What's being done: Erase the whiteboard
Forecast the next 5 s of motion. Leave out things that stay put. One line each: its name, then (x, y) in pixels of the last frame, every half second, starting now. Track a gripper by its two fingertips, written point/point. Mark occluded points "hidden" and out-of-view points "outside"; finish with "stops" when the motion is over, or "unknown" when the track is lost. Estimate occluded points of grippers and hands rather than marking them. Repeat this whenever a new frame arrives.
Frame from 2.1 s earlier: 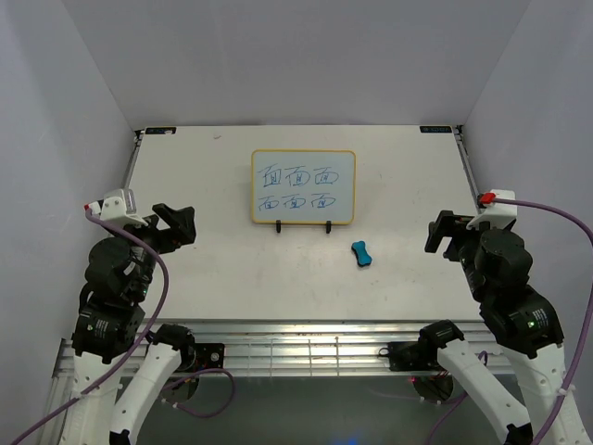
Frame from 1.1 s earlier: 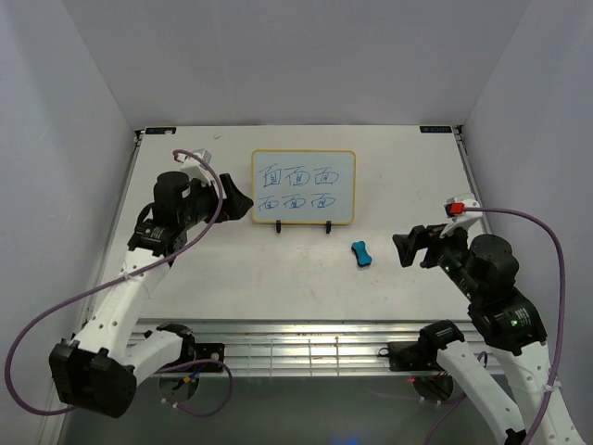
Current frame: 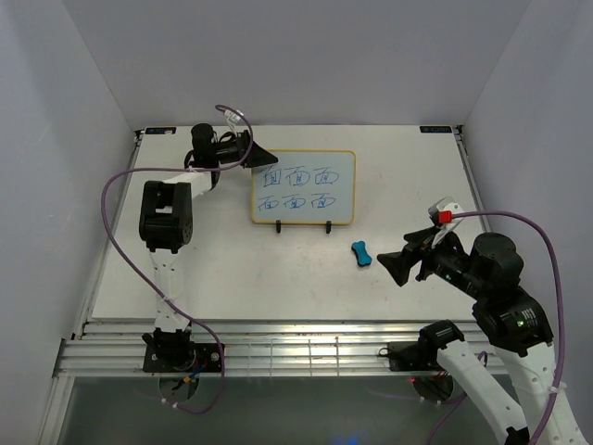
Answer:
yellow-framed whiteboard: (303, 187) (303, 187) (303, 187) (303, 182) (304, 169) (297, 171) (282, 223) (267, 293) (275, 302) stops
blue and black bone-shaped eraser: (361, 253) (361, 253) (361, 253) (361, 253) (361, 253) (361, 253) (361, 253) (361, 253) (362, 253) (362, 253) (338, 250)
robot's left gripper: (273, 159)/(276, 159) (276, 160)/(277, 160) (275, 161)/(275, 161) (275, 158)/(275, 158) (274, 145)/(274, 145) (268, 126)/(268, 126) (242, 199)/(242, 199) (240, 255)/(240, 255) (245, 267)/(245, 267) stops
robot's right gripper: (378, 254)/(403, 235) (377, 256)/(402, 237) (377, 256)/(402, 237) (376, 257)/(401, 238) (371, 256)/(396, 242) (370, 242)/(399, 237) (364, 236)/(394, 230) (362, 247)/(383, 242) (354, 254)/(369, 250) (359, 251)/(366, 249) (354, 245)/(360, 243)

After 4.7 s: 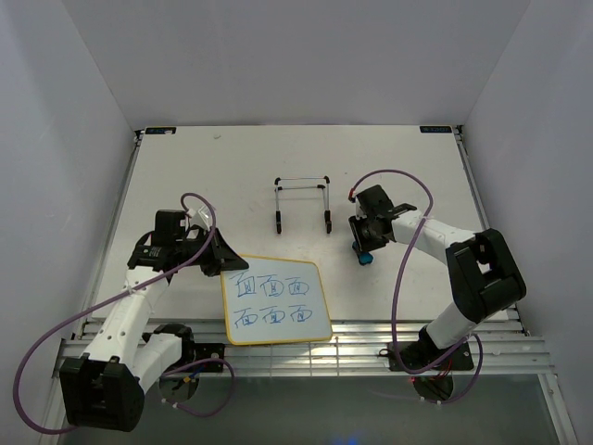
blue and black bone-shaped eraser: (362, 252) (322, 248) (257, 268) (237, 280) (248, 277) (258, 273) (255, 275) (251, 277) (216, 292) (201, 311) (218, 308)
robot's right gripper: (359, 250)/(366, 248) (327, 242)/(333, 239) (248, 271)/(252, 265) (233, 282)/(237, 276) (245, 276)/(249, 272) (258, 271)/(263, 267) (250, 276)/(256, 272) (245, 278)/(251, 273) (228, 283)/(234, 279) (198, 309)/(203, 304) (216, 304)/(220, 299)

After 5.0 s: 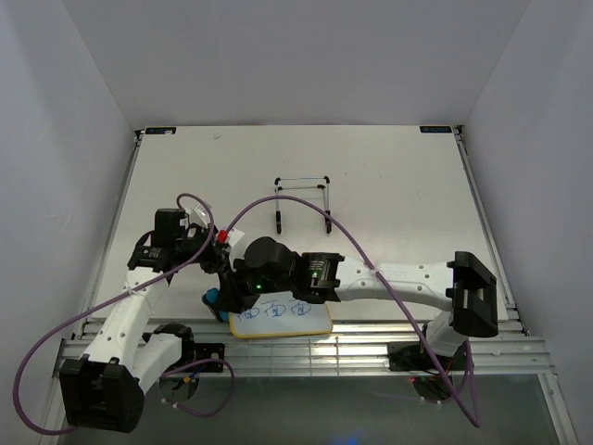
yellow-framed whiteboard: (277, 293) (276, 284) (273, 268) (269, 249) stops
blue and black bone-shaped eraser: (217, 305) (235, 346) (250, 369) (257, 364) (257, 364) (257, 364) (257, 364) (257, 364) (258, 362) (264, 352) (278, 326)
robot's left gripper: (244, 260)/(244, 260) (244, 259)/(244, 259) (242, 231)/(242, 231) (238, 217)/(238, 217) stops
robot's right gripper: (215, 304)/(219, 299) (220, 288)/(221, 287) (230, 291)/(234, 285) (261, 334)/(273, 317) (251, 353)/(265, 336) (249, 363)/(262, 349) (250, 371)/(261, 356) (250, 369)/(260, 357) (251, 368)/(261, 356) (256, 359)/(263, 350) (274, 335)/(281, 327)

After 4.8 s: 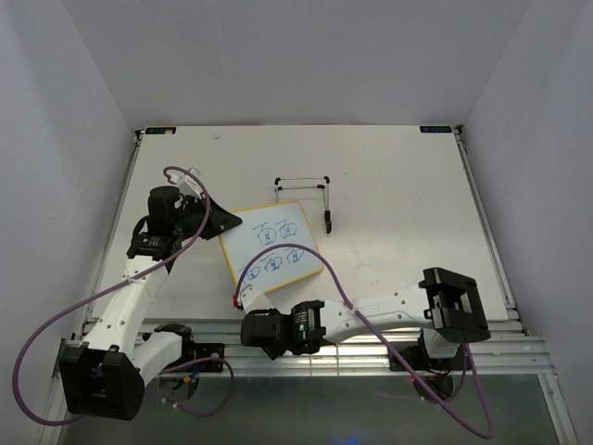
yellow-framed whiteboard: (271, 249) (271, 249) (271, 249) (271, 249) (273, 249) (278, 256) (282, 266) (281, 276) (281, 280) stops
blue and black bone-shaped eraser: (270, 342) (290, 301) (302, 262) (297, 229) (274, 235) (278, 236) (295, 238) (281, 250) (275, 260) (286, 270) (284, 274)
robot's left gripper: (239, 220)/(239, 220) (239, 221)/(239, 221) (239, 221)/(239, 221) (239, 221)/(240, 221) (241, 220)/(241, 220) (248, 226)/(248, 225) (252, 235)/(252, 234) (252, 245)/(252, 245) stops
robot's right gripper: (266, 344)/(273, 336) (284, 320)/(292, 313) (305, 251)/(314, 246) (296, 223)/(303, 219) (271, 239)/(276, 234) (263, 239)/(269, 236) (297, 238)/(304, 236) (271, 253)/(278, 250) (271, 262)/(277, 259) (282, 273)/(288, 270) (269, 277)/(275, 274)

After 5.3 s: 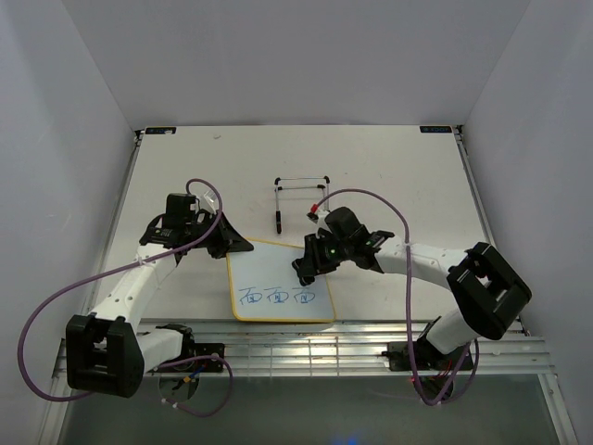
blue and black bone-shaped eraser: (303, 272) (305, 272) (261, 269) (294, 262) (311, 263) (310, 270) (304, 271) (306, 263) (314, 260) (286, 260) (252, 274)
robot's right gripper: (299, 274)/(305, 272) (299, 274)/(305, 272) (256, 272)/(262, 268) (291, 264)/(296, 262) (310, 265)/(316, 264) (308, 275)/(313, 273) (298, 276)/(303, 273) (302, 263)/(308, 262) (315, 259)/(321, 258) (283, 264)/(289, 261) (242, 279)/(249, 275)

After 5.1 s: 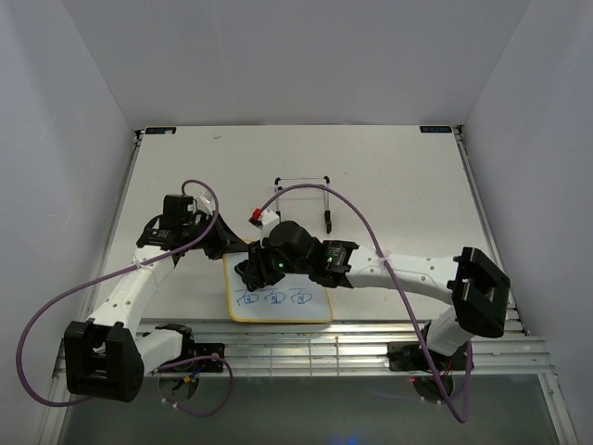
yellow-framed whiteboard: (277, 281) (279, 272) (277, 269) (277, 269) (277, 268) (280, 269) (278, 276) (279, 280) stops
blue and black bone-shaped eraser: (247, 276) (307, 289) (318, 290) (299, 286) (279, 282) (312, 278) (294, 280) (273, 285) (246, 290) (242, 292) (258, 293)
robot's right gripper: (243, 280)/(249, 275) (302, 292)/(309, 289) (320, 285)/(326, 283) (289, 290)/(294, 287) (277, 283)/(282, 280) (314, 276)/(320, 274) (286, 283)/(292, 279) (268, 287)/(274, 284) (235, 295)/(240, 291) (243, 292)/(249, 287) (269, 292)/(276, 287)

